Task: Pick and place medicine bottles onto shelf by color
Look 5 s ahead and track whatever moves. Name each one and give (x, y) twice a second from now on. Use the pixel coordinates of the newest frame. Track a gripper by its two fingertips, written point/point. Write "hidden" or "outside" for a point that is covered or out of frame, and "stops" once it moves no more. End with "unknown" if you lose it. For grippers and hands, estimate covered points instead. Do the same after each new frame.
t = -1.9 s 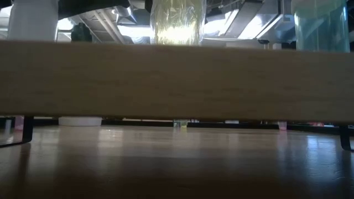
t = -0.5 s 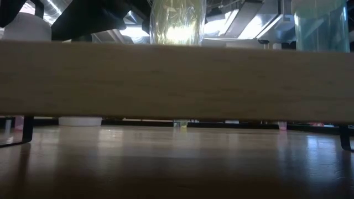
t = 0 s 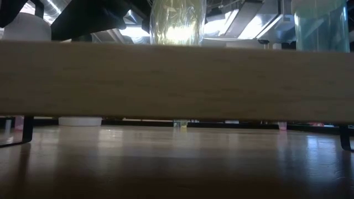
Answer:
white medicine bottle: (26, 46) (27, 47) (28, 54) stops
left gripper: (2, 27)/(51, 38) (3, 27)/(52, 38) (1, 25)/(54, 38) (0, 18)/(57, 37) outside (30, 3)/(58, 21) (51, 22)/(67, 34) (65, 43)/(76, 48) (56, 49)/(66, 53) (52, 48)/(61, 52) (44, 48)/(53, 52)

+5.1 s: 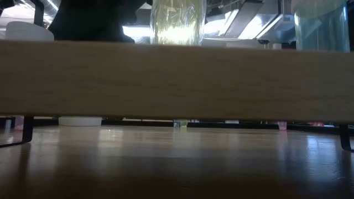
white medicine bottle: (28, 55) (13, 48) stops
left gripper: (42, 48)/(51, 51) (66, 49)/(76, 52) (100, 17)/(107, 23) outside outside outside outside (43, 15)/(58, 29) (40, 32)/(63, 40) (29, 65)/(59, 69) (19, 85)/(51, 89)

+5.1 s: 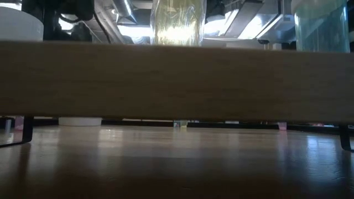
pink medicine bottle: (20, 118) (20, 118) (20, 118) (20, 118) (21, 118) (22, 117) hidden hidden hidden hidden (159, 116)
left gripper: (18, 88)/(49, 92) (14, 97)/(45, 99) (13, 101)/(44, 103) (12, 110)/(36, 111) (16, 112)/(27, 113) (22, 103)/(34, 104) (46, 91)/(58, 92) (85, 91)/(98, 92) (124, 92)/(137, 92) (149, 96)/(162, 96) (152, 106)/(164, 106)

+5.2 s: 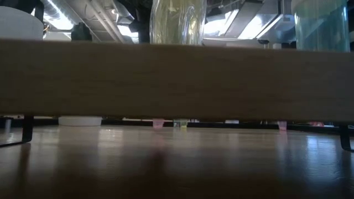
left gripper: (153, 110)/(165, 110) (155, 110)/(167, 110) (155, 111)/(168, 111) (152, 109)/(169, 109) (142, 85)/(173, 85) (129, 44)/(155, 42) (121, 22)/(130, 16) (117, 17)/(124, 11) stops
right gripper: outside outside outside outside outside outside (176, 27)/(196, 27) (166, 42)/(192, 42) (154, 65)/(184, 66) (147, 82)/(178, 83) (146, 96)/(176, 97)

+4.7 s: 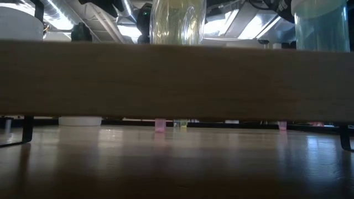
pink medicine bottle: (160, 119) (160, 119) (160, 119) (160, 119) (168, 103) (181, 78) (194, 52) hidden hidden (299, 6) (319, 23)
right gripper: (146, 87)/(177, 88) (145, 101)/(176, 102) (148, 109)/(172, 110) (152, 113)/(168, 113) (161, 97)/(175, 98) (173, 70)/(189, 71) (185, 44)/(203, 45) outside outside (296, 1)/(325, 2) (305, 13)/(336, 15)

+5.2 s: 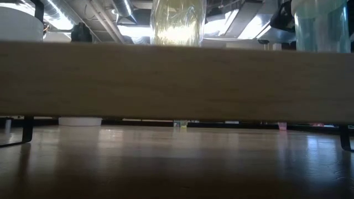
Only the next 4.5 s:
pink medicine bottle: (325, 32) (332, 49) (339, 60) (340, 60) (344, 60) (347, 59) (349, 59) stops
right gripper: (311, 22)/(343, 23) (317, 38)/(349, 39) (323, 49)/(353, 50) (323, 49)/(353, 51) (321, 50)/(353, 51) (318, 42)/(353, 43) (314, 35)/(353, 35) outside outside outside

